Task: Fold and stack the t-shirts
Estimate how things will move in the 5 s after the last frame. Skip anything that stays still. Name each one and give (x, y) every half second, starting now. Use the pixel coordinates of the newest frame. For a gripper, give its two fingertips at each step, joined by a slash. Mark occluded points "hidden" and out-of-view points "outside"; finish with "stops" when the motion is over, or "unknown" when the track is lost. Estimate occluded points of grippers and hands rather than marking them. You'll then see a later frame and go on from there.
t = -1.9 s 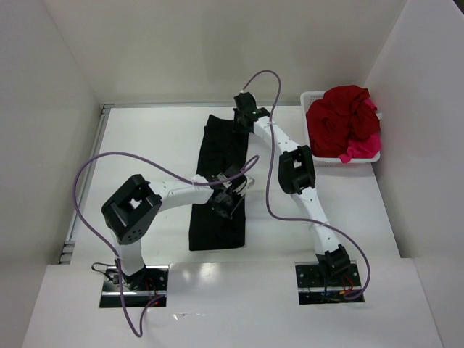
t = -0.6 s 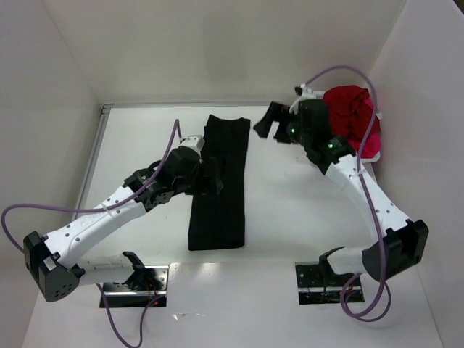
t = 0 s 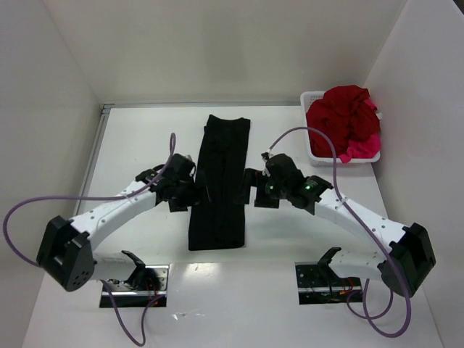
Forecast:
black t-shirt: (220, 184) (220, 184) (220, 184) (220, 184) (220, 184) (220, 184) (220, 184) (220, 184) (221, 178) (223, 169) (224, 160)
robot's left gripper: (189, 209)/(211, 203) (185, 231)/(205, 224) (182, 244)/(201, 235) (181, 246)/(201, 238) (182, 246)/(200, 238) (186, 245)/(200, 240) (188, 244)/(201, 239) (194, 243)/(197, 242) (199, 232)/(199, 232) (204, 199)/(204, 199) (202, 167)/(202, 167)
robot's right gripper: (234, 201)/(254, 204) (235, 227)/(254, 233) (232, 238)/(251, 244) (233, 238)/(251, 244) (231, 236)/(247, 241) (232, 237)/(245, 241) (233, 237)/(244, 240) (237, 238)/(239, 238) (236, 231)/(236, 231) (242, 192)/(242, 192) (243, 173)/(243, 173)

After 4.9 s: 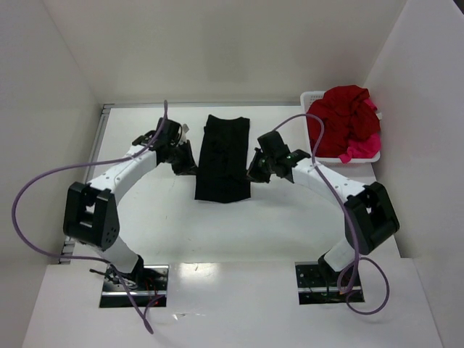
robot's left gripper: (200, 174)/(200, 174) (202, 164)/(202, 164) (200, 159)/(200, 159) (200, 157)/(200, 157) (199, 151)/(207, 148) (194, 144)/(206, 141) (187, 152)/(198, 149) (193, 157)/(202, 154) (204, 148)/(208, 146) (205, 150)/(211, 148) (177, 143)/(190, 140)
robot's right gripper: (244, 178)/(244, 178) (239, 169)/(239, 169) (245, 159)/(245, 159) (242, 159)/(242, 159) (236, 147)/(244, 152) (239, 130)/(253, 140) (246, 140)/(258, 146) (245, 143)/(256, 148) stops

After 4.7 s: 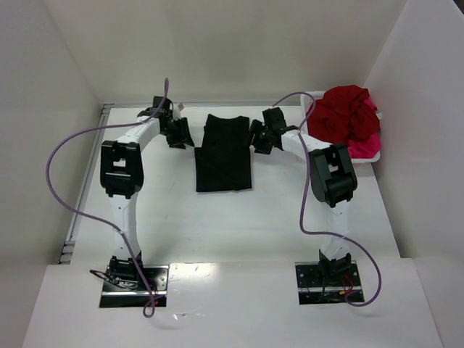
robot's left gripper: (186, 148)/(195, 146) (179, 149)/(193, 145) (188, 156)/(200, 153) (188, 153)/(199, 150) (189, 152)/(200, 149) (190, 150)/(201, 147) (190, 152)/(201, 148) (204, 152)/(207, 152) (214, 161)/(214, 161) (204, 158)/(204, 158) (197, 156)/(200, 156)
robot's right gripper: (243, 146)/(255, 151) (245, 145)/(260, 151) (243, 150)/(257, 154) (240, 143)/(251, 145) (245, 148)/(245, 148) (255, 150)/(255, 150) (242, 142)/(259, 147) (245, 139)/(246, 139) (230, 171)/(230, 171) (237, 179)/(237, 179) (238, 173)/(243, 174)

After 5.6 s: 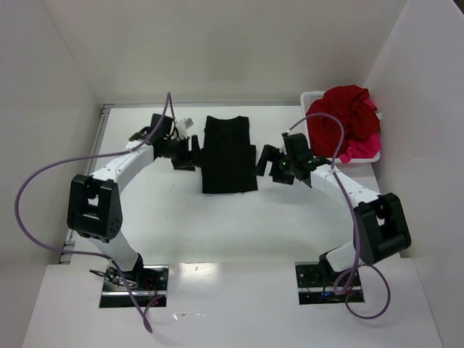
black t-shirt: (228, 156) (228, 156) (228, 156) (228, 156) (228, 156) (228, 156) (228, 156) (227, 162) (224, 169) stops
robot's left gripper: (196, 169)/(207, 167) (197, 187)/(209, 184) (197, 188)/(208, 185) (197, 190)/(207, 187) (199, 190)/(209, 187) (203, 191)/(210, 189) (208, 189)/(208, 189) (205, 191)/(205, 191) (201, 203)/(207, 201) (194, 211)/(207, 207) (199, 215)/(208, 212)
robot's right gripper: (253, 173)/(273, 179) (255, 185)/(271, 191) (254, 186)/(268, 192) (253, 183)/(261, 186) (250, 184)/(259, 188) (250, 186)/(256, 189) (252, 189)/(252, 189) (255, 182)/(255, 182) (248, 191)/(248, 191) stops

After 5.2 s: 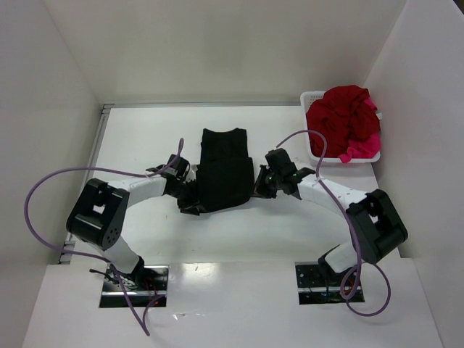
black t-shirt: (224, 170) (224, 170) (226, 170) (227, 166) (227, 148) (226, 152) (226, 157) (228, 159) stops
robot's left gripper: (200, 214)/(208, 211) (205, 210)/(205, 210) (200, 201)/(200, 201) (205, 169)/(205, 169) (205, 147)/(205, 147) (201, 168)/(201, 168) (203, 162)/(203, 162) (207, 146)/(207, 146) (206, 147)/(206, 147) (191, 140)/(201, 133) (220, 151)/(220, 151)
robot's right gripper: (250, 194)/(250, 194) (250, 195)/(250, 195) (254, 197)/(254, 197) (252, 170)/(252, 170) (251, 148)/(251, 148) (252, 162)/(252, 162) (249, 163)/(249, 163) (258, 153)/(258, 153) (252, 151)/(253, 151) (245, 136)/(262, 143) (250, 145)/(251, 146)

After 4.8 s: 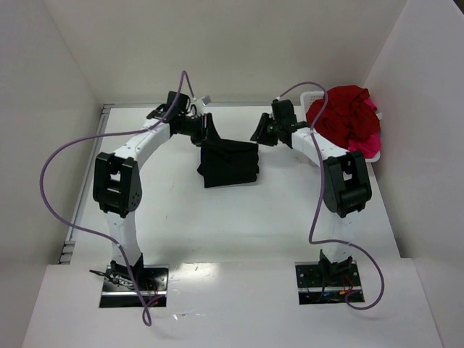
robot's left gripper: (218, 147)/(223, 145) (214, 154)/(214, 154) (209, 140)/(209, 139) (204, 147)/(209, 145) (223, 168)/(224, 168) (236, 140)/(236, 140) (235, 147)/(236, 147) (226, 145)/(228, 144) (214, 138)/(215, 138) (203, 153)/(203, 153) (198, 144)/(199, 144)
robot's right gripper: (252, 139)/(257, 141) (247, 150)/(248, 150) (243, 134)/(245, 134) (251, 140)/(254, 141) (242, 161)/(245, 162) (237, 172)/(239, 172) (244, 176)/(246, 177) (254, 162)/(258, 164) (247, 147)/(249, 148) (253, 144)/(255, 145) (261, 141)/(263, 141)

